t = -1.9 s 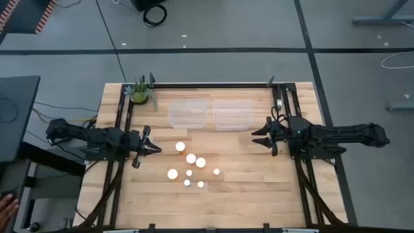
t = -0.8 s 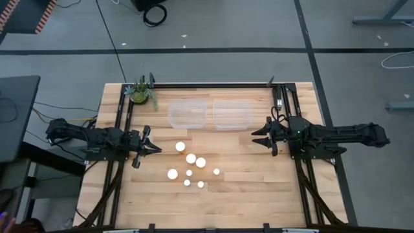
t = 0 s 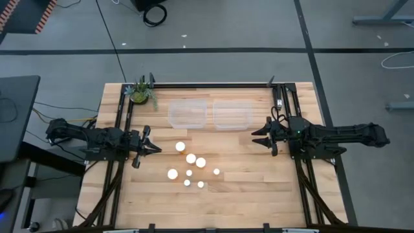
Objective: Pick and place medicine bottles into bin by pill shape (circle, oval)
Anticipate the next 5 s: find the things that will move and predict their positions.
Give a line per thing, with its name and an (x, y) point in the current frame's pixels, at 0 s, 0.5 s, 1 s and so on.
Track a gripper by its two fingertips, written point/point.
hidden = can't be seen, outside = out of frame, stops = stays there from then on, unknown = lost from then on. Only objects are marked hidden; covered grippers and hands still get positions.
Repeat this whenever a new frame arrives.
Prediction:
robot's right gripper: (252, 140)/(251, 134) (252, 140)/(251, 134) (252, 140)/(251, 134) (252, 140)/(251, 134) (252, 130)/(252, 124) (255, 125)/(254, 119) (243, 131)/(243, 125) (227, 146)/(227, 139) (217, 160)/(216, 153) (215, 169)/(214, 162) (211, 174)/(211, 164)

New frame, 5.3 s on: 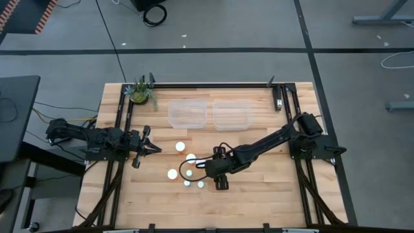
robot's right gripper: (213, 177)/(212, 166) (216, 177)/(216, 167) (216, 175)/(216, 168) (217, 164)/(218, 158) (221, 136)/(222, 130) (230, 115)/(232, 109) (241, 109)/(244, 104) (240, 111)/(243, 107) (240, 113)/(243, 109) (240, 113)/(243, 108) (236, 111)/(240, 105)

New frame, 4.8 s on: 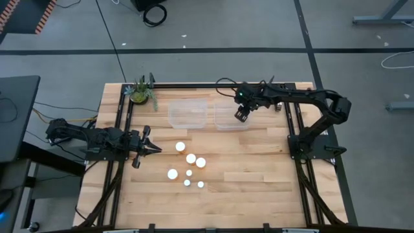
robot's right gripper: (240, 110)/(244, 105) (228, 119)/(232, 113) (219, 146)/(221, 137) (213, 171)/(214, 162) (200, 189)/(198, 180) (198, 192)/(196, 182) (200, 190)/(198, 181) (201, 189)/(199, 181) (201, 188)/(199, 181) (200, 186)/(199, 180) (201, 179)/(200, 172)

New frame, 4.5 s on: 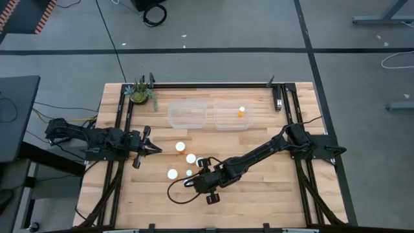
robot's right gripper: (200, 186)/(199, 180) (201, 179)/(200, 172) (211, 163)/(211, 157) (223, 139)/(223, 134) (229, 131)/(229, 125) (230, 118)/(231, 112) (232, 108)/(232, 103) (222, 116)/(222, 111) (224, 113)/(225, 108) (233, 116)/(236, 111) (239, 121)/(242, 117)

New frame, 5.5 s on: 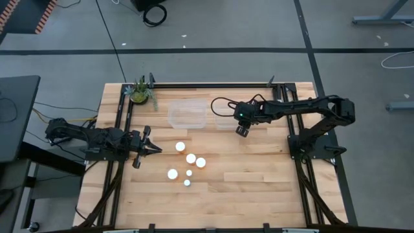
robot's right gripper: (240, 122)/(242, 117) (240, 122)/(243, 117) (234, 119)/(237, 114) (222, 139)/(224, 133) (210, 161)/(210, 153) (199, 170)/(198, 159) (199, 172)/(198, 158) (201, 168)/(200, 155) (202, 168)/(201, 156) (202, 167)/(201, 157) (203, 158)/(203, 148)

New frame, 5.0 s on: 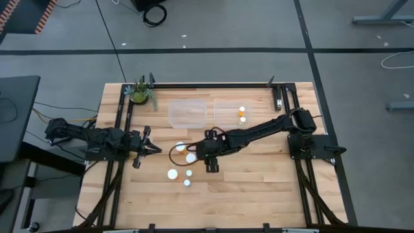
large orange pill bottle with white cap: hidden hidden hidden (194, 109) (194, 110) (198, 110) (200, 113) stops
robot's right gripper: (203, 158)/(203, 148) (198, 141)/(199, 131) (194, 119)/(196, 110) (193, 112)/(196, 103) (195, 112)/(197, 104) (199, 114)/(201, 106) (199, 115)/(201, 107) (200, 116)/(202, 108) (198, 117)/(200, 108) (196, 136)/(197, 126) (202, 155)/(201, 143)

